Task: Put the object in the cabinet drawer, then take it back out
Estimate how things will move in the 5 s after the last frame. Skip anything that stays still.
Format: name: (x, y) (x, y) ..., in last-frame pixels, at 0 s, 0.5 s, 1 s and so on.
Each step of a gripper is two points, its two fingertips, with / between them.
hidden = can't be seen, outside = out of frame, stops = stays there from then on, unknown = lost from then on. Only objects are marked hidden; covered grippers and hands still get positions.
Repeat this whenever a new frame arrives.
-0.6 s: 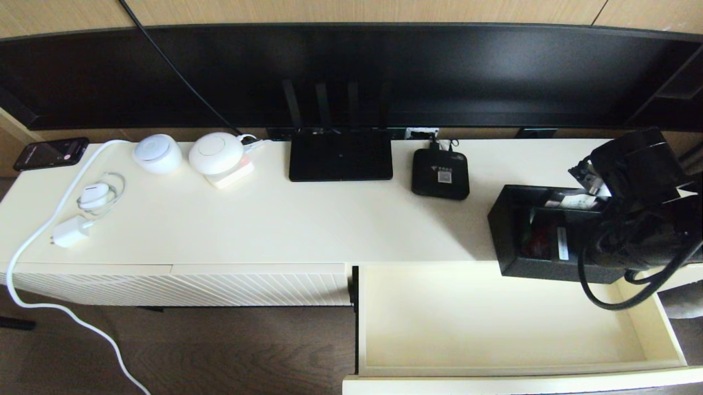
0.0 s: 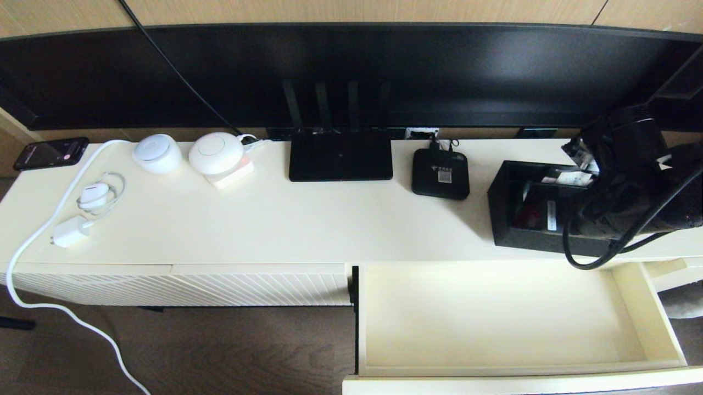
cream cabinet drawer: (514, 326) (514, 326) (514, 326) (514, 326) (514, 326) (514, 326) (514, 326) (514, 323) (513, 316) (512, 308) (508, 283)
robot's right gripper: (540, 209)/(543, 210) (534, 205)/(537, 206) (535, 202)/(538, 202) (524, 197)/(556, 199) (556, 183)/(591, 183) (596, 268)/(598, 268) (604, 390)/(605, 388) outside (534, 365)/(534, 364) (527, 345)/(527, 344) (521, 297)/(521, 296)

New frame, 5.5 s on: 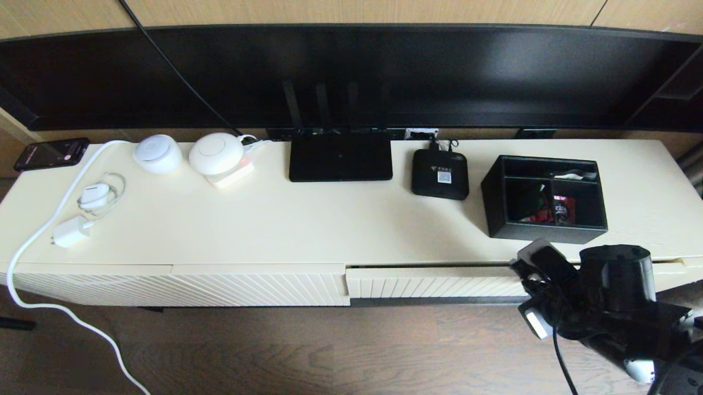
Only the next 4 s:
robot's right gripper: (518, 269)/(519, 269) (518, 262)/(519, 262) (557, 277)/(559, 276) (678, 307)/(680, 306) outside outside outside stops

